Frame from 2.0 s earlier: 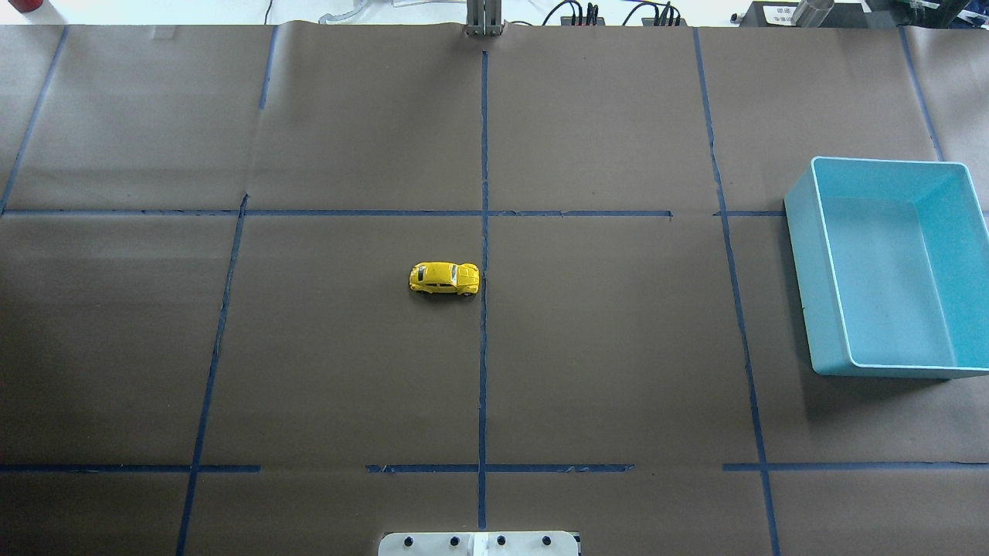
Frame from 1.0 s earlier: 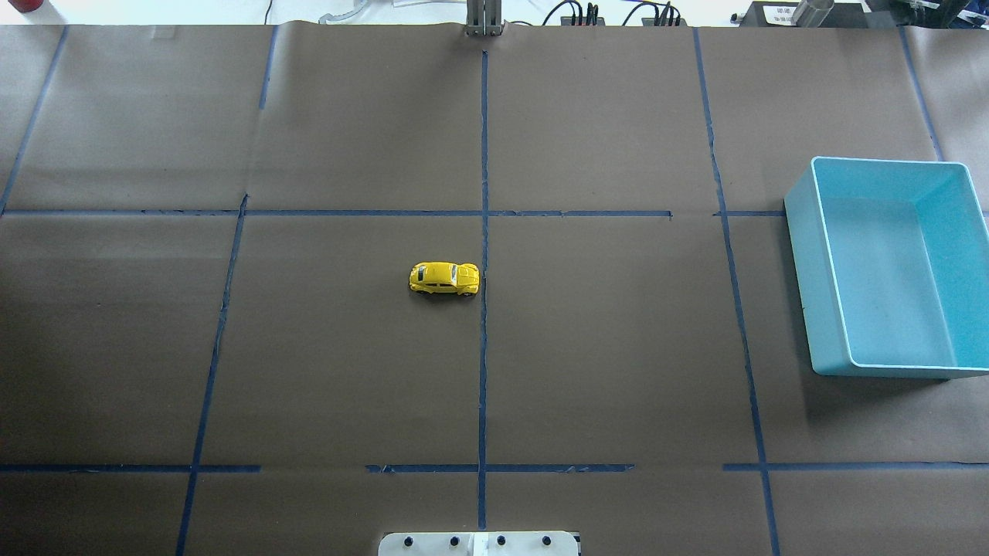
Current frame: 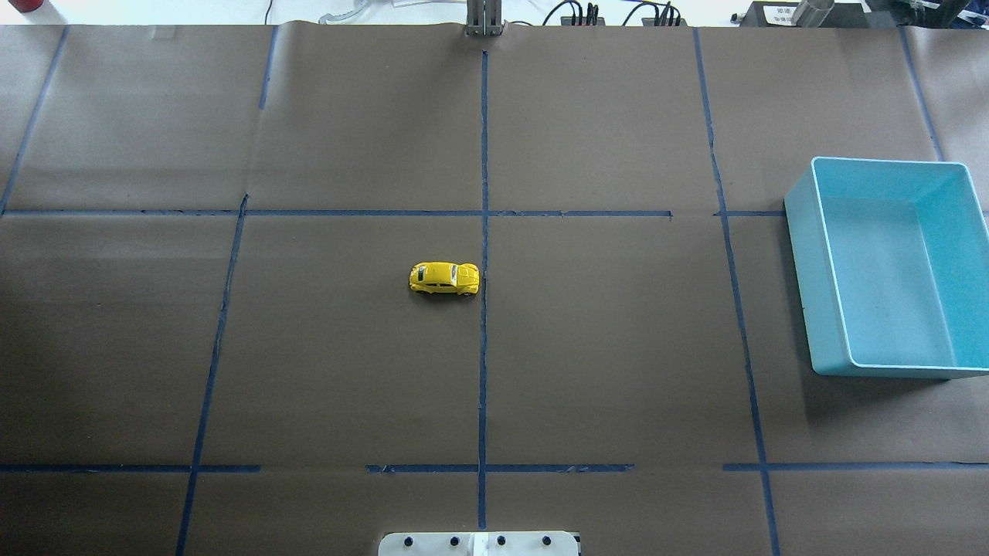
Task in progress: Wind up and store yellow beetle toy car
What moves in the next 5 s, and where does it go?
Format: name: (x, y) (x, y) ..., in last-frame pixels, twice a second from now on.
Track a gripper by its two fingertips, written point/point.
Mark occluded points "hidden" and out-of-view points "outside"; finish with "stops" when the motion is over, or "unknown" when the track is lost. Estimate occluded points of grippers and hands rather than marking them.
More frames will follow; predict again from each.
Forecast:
robot's left gripper: outside (35, 171)/(77, 204) (283, 229)/(306, 280) (444, 257)/(465, 315) (512, 263)/(534, 320) (503, 258)/(508, 319) (486, 250)/(476, 307) (474, 245)/(464, 299) (470, 251)/(464, 303) (467, 261)/(461, 309) (468, 269)/(466, 297)

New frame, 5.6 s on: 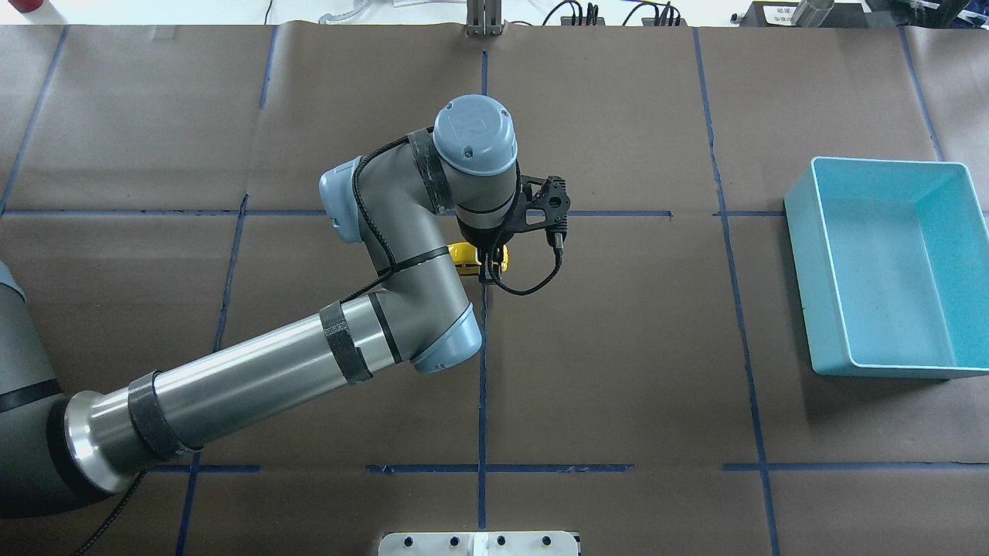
yellow beetle toy car: (474, 259) (479, 262) (484, 265) (485, 268) (480, 270) (472, 272) (464, 274) (452, 276) (440, 279) (422, 282) (405, 281)
robot's left gripper: (495, 249)/(495, 278) (510, 254)/(511, 283) (509, 255)/(509, 283) (506, 256)/(505, 285) (500, 259)/(500, 288) (495, 261)/(494, 290) (485, 265)/(485, 293) (474, 267)/(474, 295) (462, 268)/(462, 296) (443, 272)/(442, 301) (425, 270)/(423, 298)

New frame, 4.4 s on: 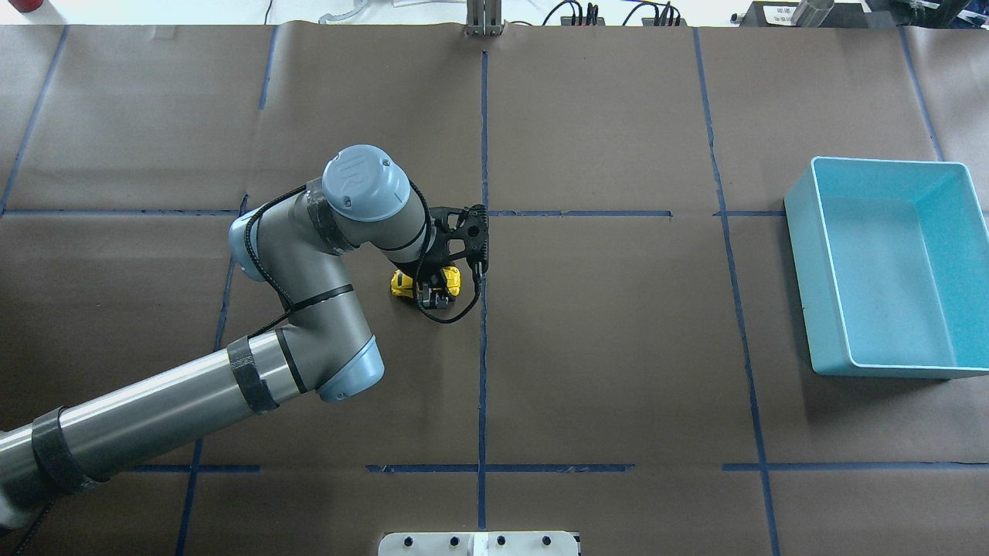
yellow beetle toy car: (425, 283) (410, 281) (389, 281) (373, 280) (362, 282) (362, 283) (495, 290) (665, 296) (751, 298) stops
robot's left gripper: (447, 272)/(446, 301) (428, 270)/(427, 299) (411, 270)/(409, 299) (396, 270)/(395, 298) (388, 273)/(385, 301) (387, 272)/(383, 304) (386, 260)/(378, 311) (385, 259)/(378, 311) (385, 259)/(378, 311) (378, 250)/(372, 302) (305, 189)/(307, 243)

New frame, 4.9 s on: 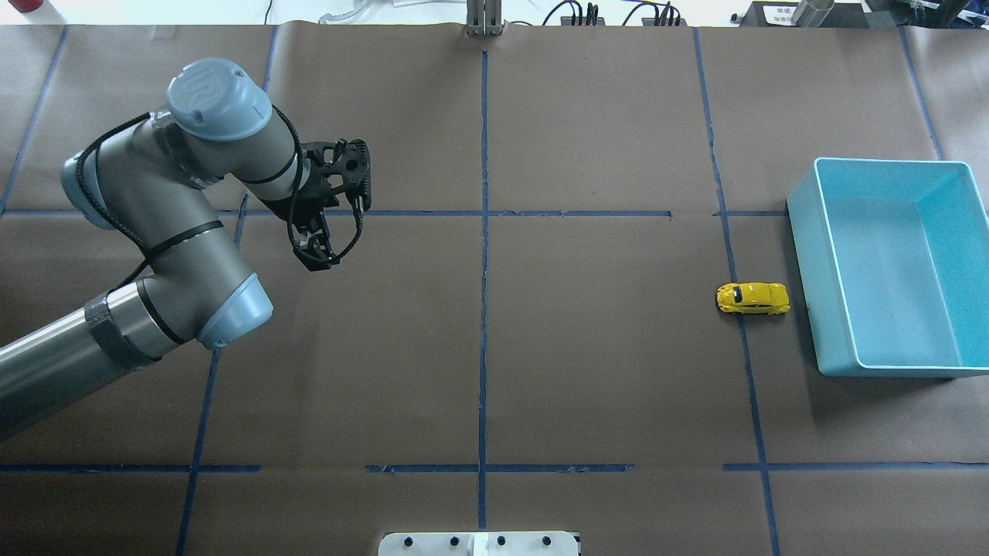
robot's left gripper: (324, 203)/(324, 257) (222, 150)/(234, 199) (102, 128)/(123, 172) outside outside outside outside stops
robot's right gripper: outside outside outside outside (945, 204)/outside (863, 220)/(888, 168) (799, 267)/(804, 210) (784, 292)/(773, 236) (776, 313)/(761, 259) (770, 324)/(755, 270) (767, 322)/(756, 269)

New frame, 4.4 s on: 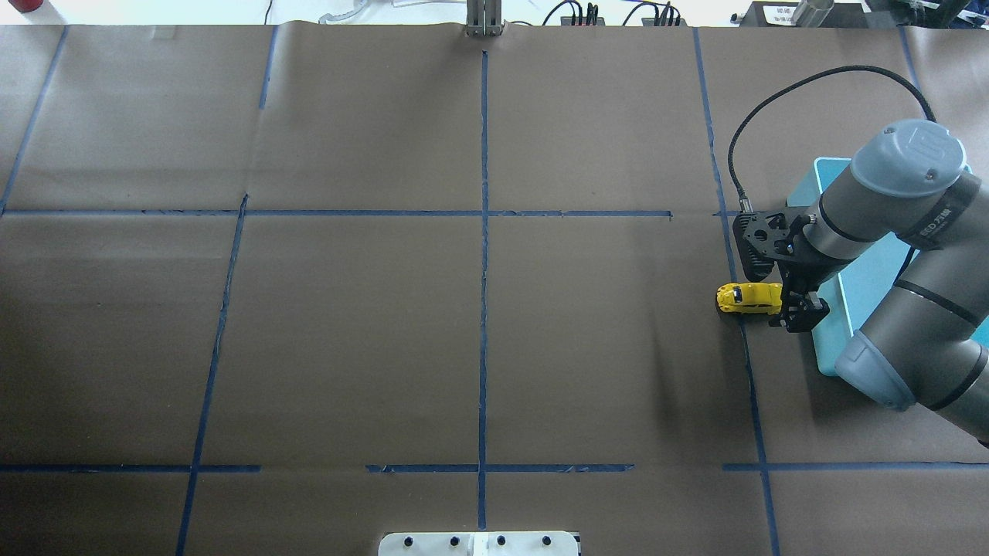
yellow beetle toy car: (753, 298) (753, 298) (753, 298) (753, 298) (753, 298) (757, 290) (764, 276) (770, 262) (824, 263) (882, 264) (926, 268)
robot's right gripper: (770, 324)/(754, 270) (768, 321)/(757, 268) (763, 330)/(753, 277) (765, 331)/(754, 278) (762, 330)/(752, 278) (751, 321)/(745, 291) (745, 314)/(739, 288) (774, 281)/(770, 252) (896, 261)/(889, 230) (951, 283)/(941, 254) (925, 285)/(918, 259)

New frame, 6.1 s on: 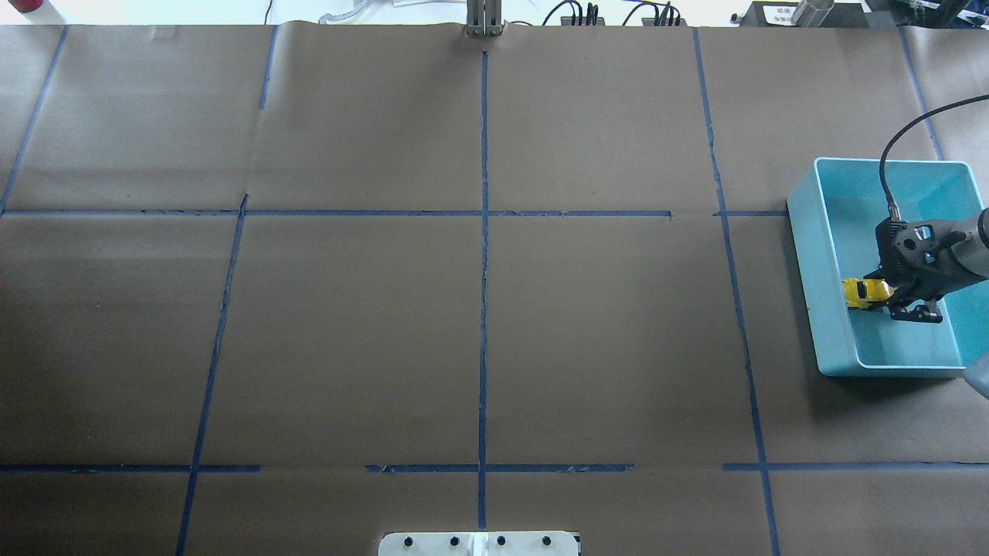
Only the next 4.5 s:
robot's right gripper: (867, 309)/(862, 284) (872, 312)/(867, 285) (880, 320)/(870, 267) (930, 298)/(926, 243) outside outside outside outside outside outside

